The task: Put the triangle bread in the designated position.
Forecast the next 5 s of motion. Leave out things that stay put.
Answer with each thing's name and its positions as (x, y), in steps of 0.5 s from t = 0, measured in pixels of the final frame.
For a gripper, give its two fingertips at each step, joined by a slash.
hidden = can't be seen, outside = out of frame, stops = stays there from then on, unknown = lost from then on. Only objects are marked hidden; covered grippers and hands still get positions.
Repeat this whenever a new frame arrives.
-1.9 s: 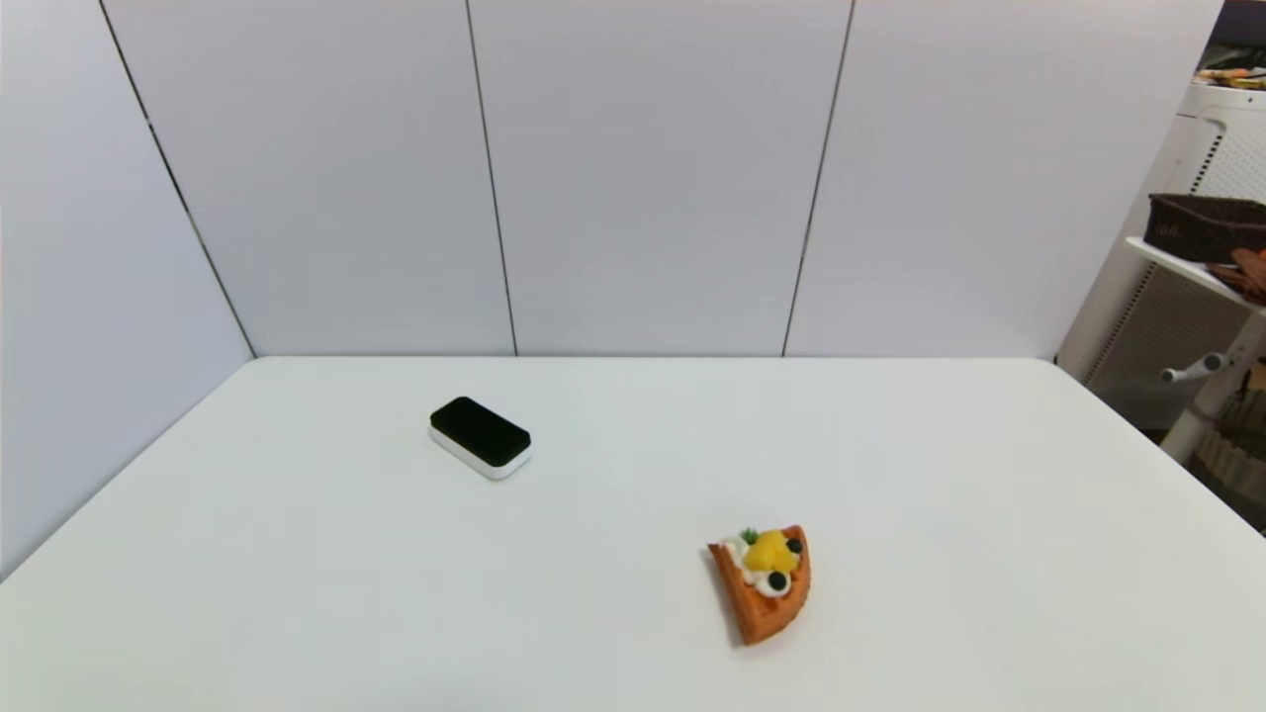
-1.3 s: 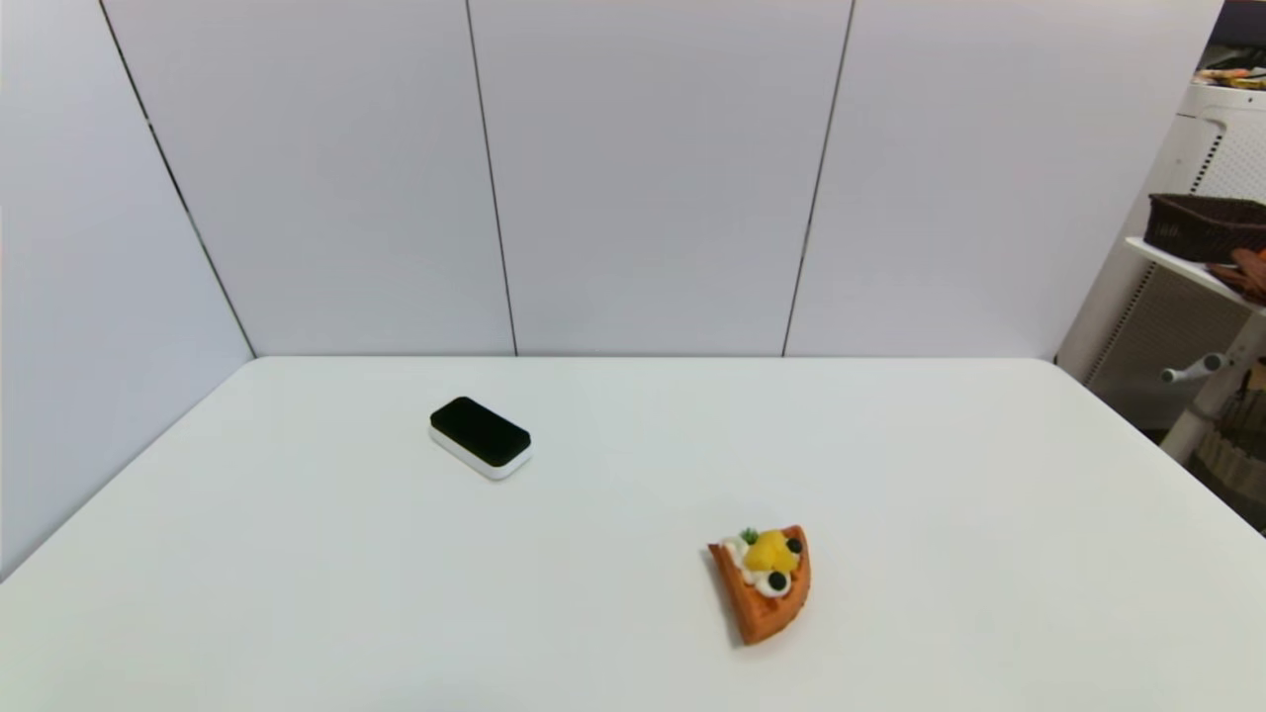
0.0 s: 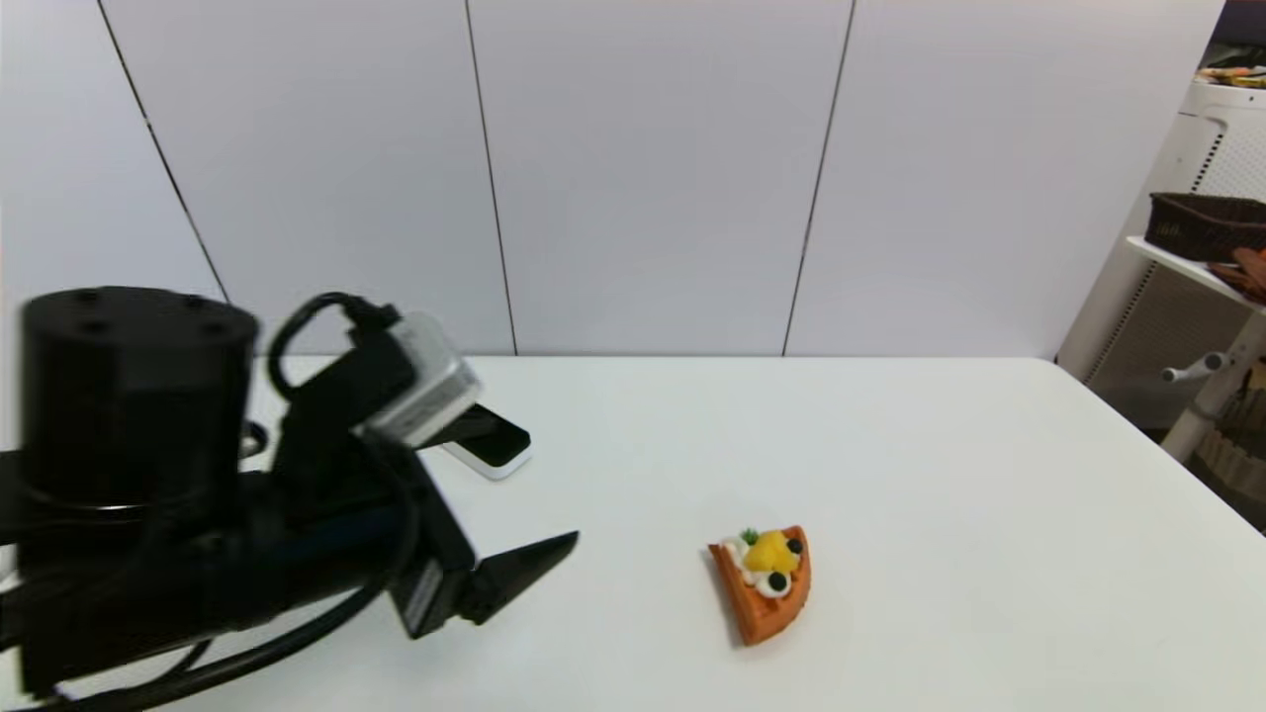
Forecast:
triangle bread with fruit topping: (762, 581) (762, 581) (762, 581) (762, 581) (762, 581) (762, 581) (763, 580) (757, 555) (715, 444) (673, 333) (621, 325)
robot's left gripper: (509, 433)/(589, 551) (741, 474)/(833, 601) (776, 515)/(876, 632) (743, 514)/(837, 612) (737, 503)/(829, 592) (745, 507)/(838, 595) (737, 539)/(821, 626) (752, 556)/(805, 610) (766, 500)/(820, 544) (684, 323)/(729, 340) (561, 297)/(598, 304)

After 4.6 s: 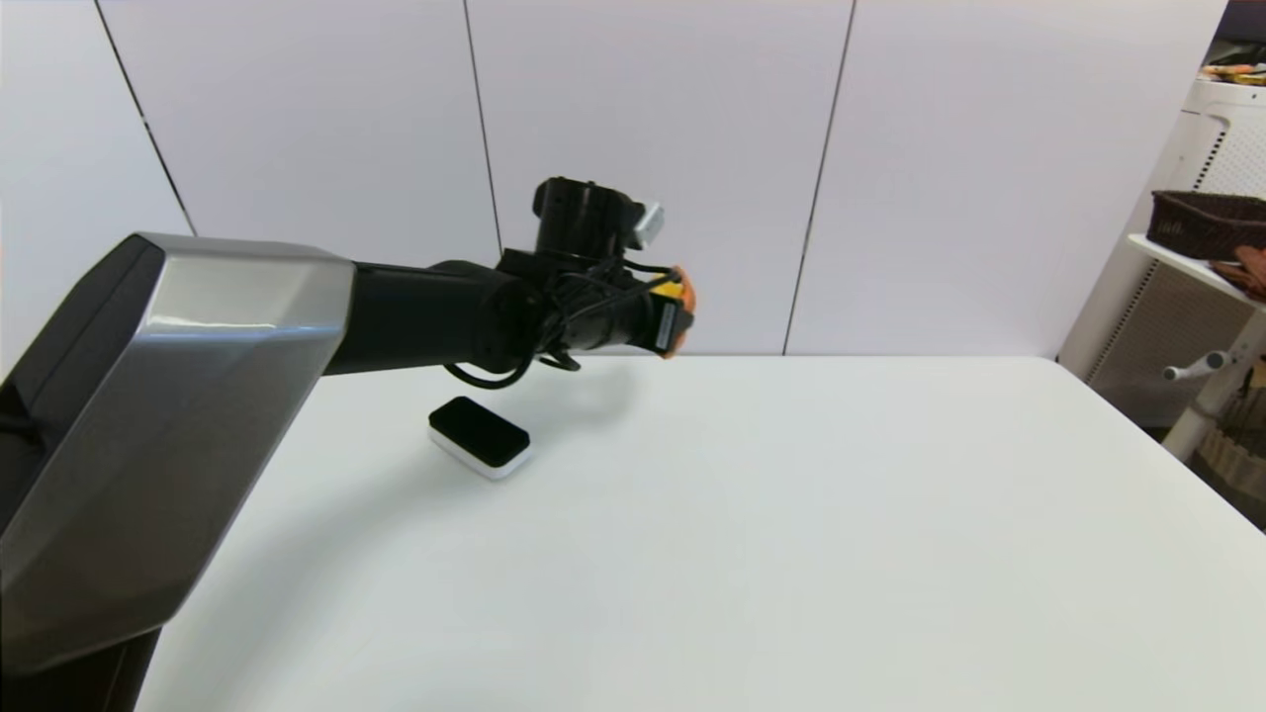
triangle bread with fruit topping: (665, 311) (610, 329) (555, 348) (518, 363) (517, 374) (517, 385) stops
robot's left gripper: (653, 302)/(696, 316) (545, 305)/(582, 313) (508, 339)/(543, 347) (510, 358)/(544, 366) (501, 358)/(550, 369) (491, 357)/(550, 371) (465, 313)/(536, 330) (321, 322)/(420, 354) (26, 456)/(178, 498) outside/(95, 665) outside

